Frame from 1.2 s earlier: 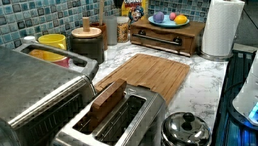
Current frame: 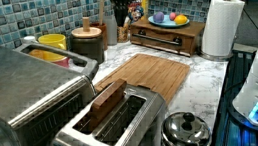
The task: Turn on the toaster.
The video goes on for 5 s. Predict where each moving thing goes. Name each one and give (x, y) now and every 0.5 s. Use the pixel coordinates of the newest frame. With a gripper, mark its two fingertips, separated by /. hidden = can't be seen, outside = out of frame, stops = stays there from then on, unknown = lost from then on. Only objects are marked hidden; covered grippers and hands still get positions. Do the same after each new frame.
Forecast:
brown wooden toast slice: (108, 106) (108, 106) (108, 106) (108, 106) (108, 106) (108, 106) (107, 108) (107, 112) (106, 116) (105, 119) (105, 119)
black robot gripper: (120, 27)/(121, 25) (129, 45)/(131, 43) (139, 63)/(140, 61) (148, 74)/(149, 72) (156, 80)/(158, 79) (148, 82)/(150, 81) (144, 86)/(145, 84) (144, 93)/(145, 91) (143, 100)/(145, 98) (142, 103)/(143, 102) (141, 103)/(143, 102)

